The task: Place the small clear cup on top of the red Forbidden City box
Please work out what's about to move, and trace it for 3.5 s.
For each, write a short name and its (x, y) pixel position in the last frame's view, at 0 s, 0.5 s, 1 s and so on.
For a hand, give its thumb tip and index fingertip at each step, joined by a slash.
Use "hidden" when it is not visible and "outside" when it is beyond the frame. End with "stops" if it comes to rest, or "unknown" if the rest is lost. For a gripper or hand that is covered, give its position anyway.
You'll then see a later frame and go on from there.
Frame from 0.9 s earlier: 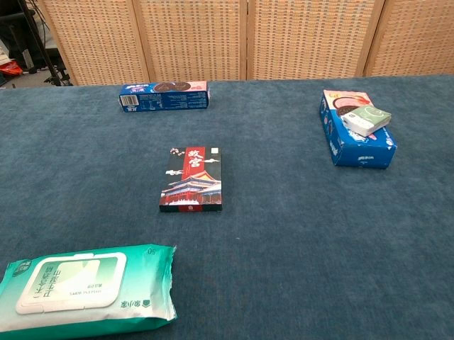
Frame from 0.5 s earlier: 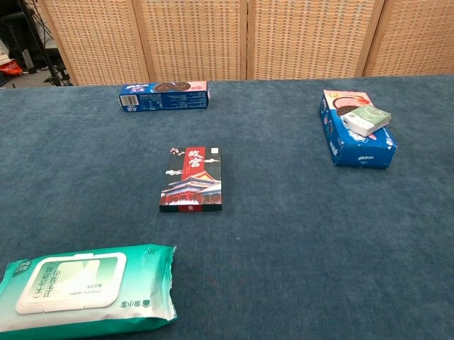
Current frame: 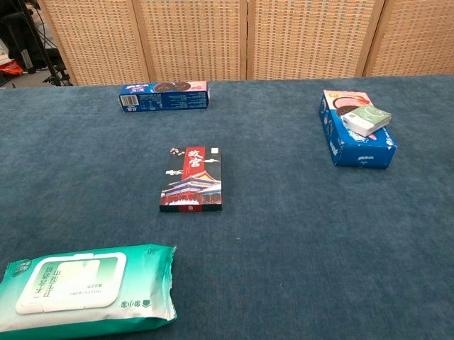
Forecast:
small clear plastic cup: hidden hidden hidden (0, 131) (92, 100) (190, 145) (204, 160) (199, 162)
five-fingered robot hand: outside outside outside (0, 147)/(3, 115) (90, 121)/(107, 84) (186, 163)/(204, 130) (201, 178)/(217, 146) (198, 183)/(224, 125)

